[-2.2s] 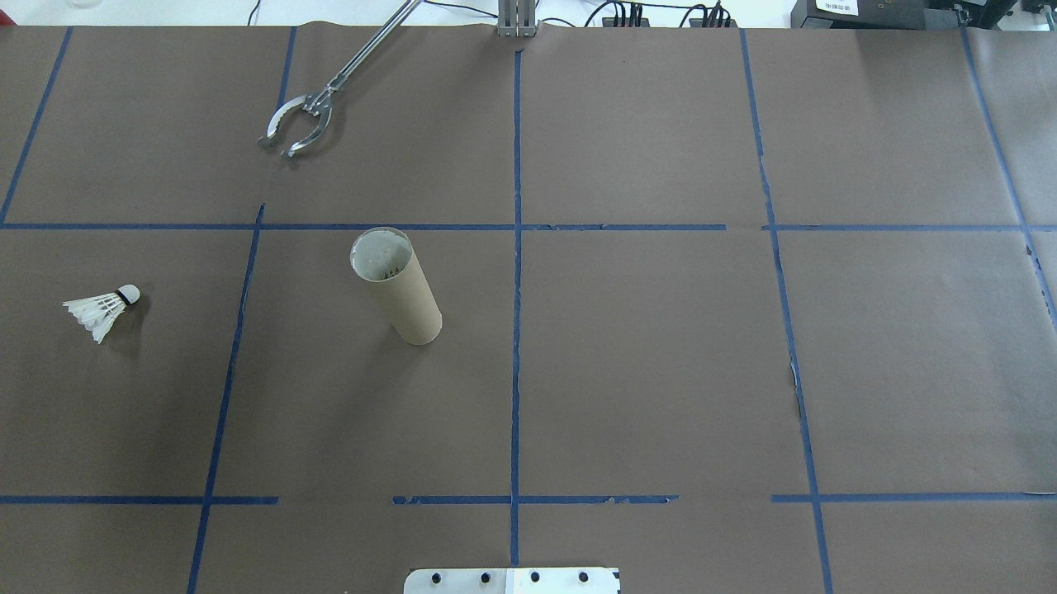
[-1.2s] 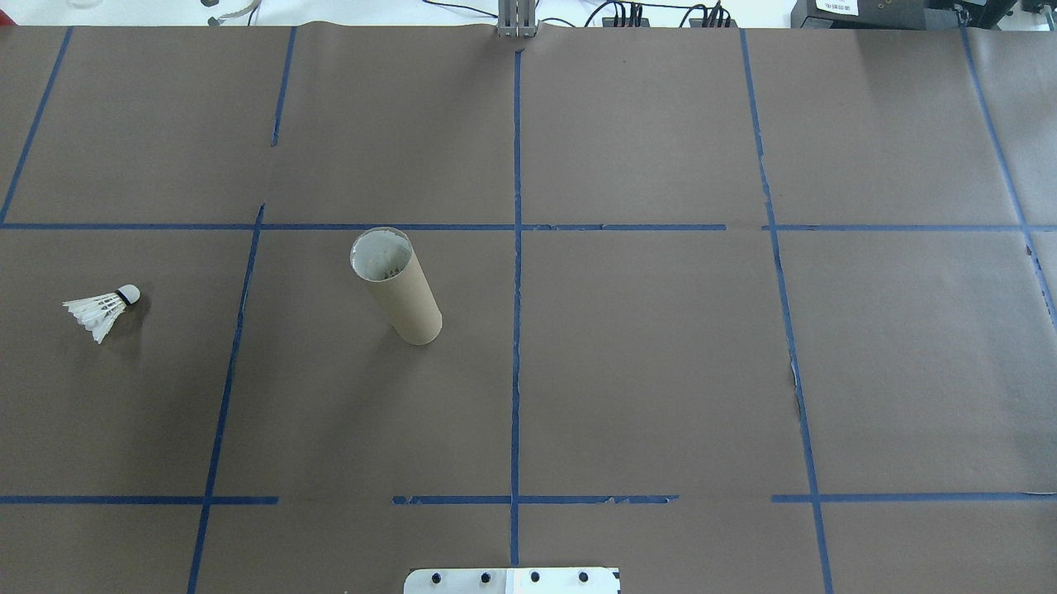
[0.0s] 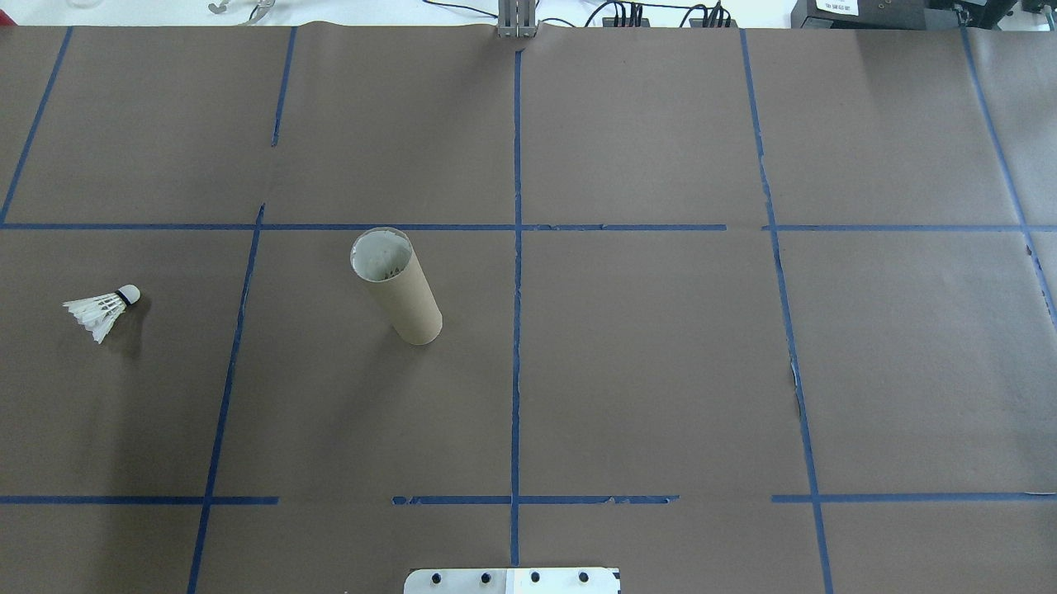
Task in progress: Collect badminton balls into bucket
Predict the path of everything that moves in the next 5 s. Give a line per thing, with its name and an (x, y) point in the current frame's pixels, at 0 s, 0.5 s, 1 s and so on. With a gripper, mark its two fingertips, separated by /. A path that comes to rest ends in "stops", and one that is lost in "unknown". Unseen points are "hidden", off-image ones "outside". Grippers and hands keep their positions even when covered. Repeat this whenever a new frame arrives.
white shuttlecock: (102, 310) (102, 310) (102, 310) (102, 310) (105, 308) (120, 310) (141, 300) (153, 257) (167, 194) (214, 161) (285, 176)
black robot gripper: outside outside (74, 279)/(50, 327) (92, 279)/(66, 325) (116, 278)/(91, 312) (126, 297)/(118, 304) (139, 289)/(134, 292) (152, 242)/(147, 246) (176, 176)/(172, 182) (239, 144)/(234, 148) (319, 173)/(313, 174)

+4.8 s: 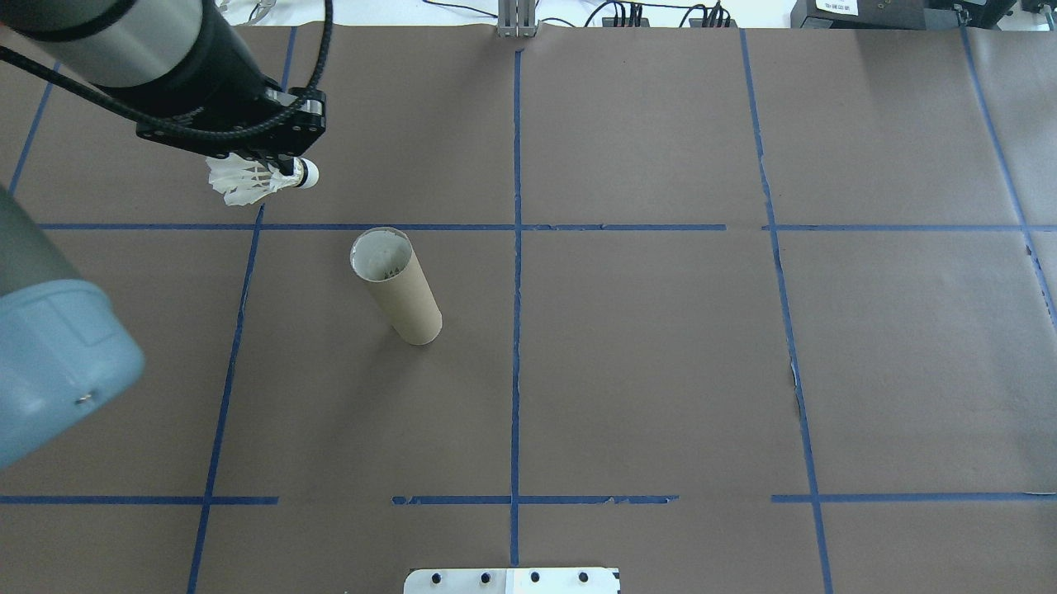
white shuttlecock: (259, 177) (311, 180) (349, 216) (367, 240) (377, 253) stops
black robot gripper: (292, 167)/(286, 168) (347, 184)/(340, 184) (378, 222)/(372, 222) (392, 241)/(380, 238) (402, 246)/(382, 237) (405, 226)/(383, 213) (330, 173)/(312, 172) (191, 113)/(180, 128) (57, 111)/(51, 121) outside outside

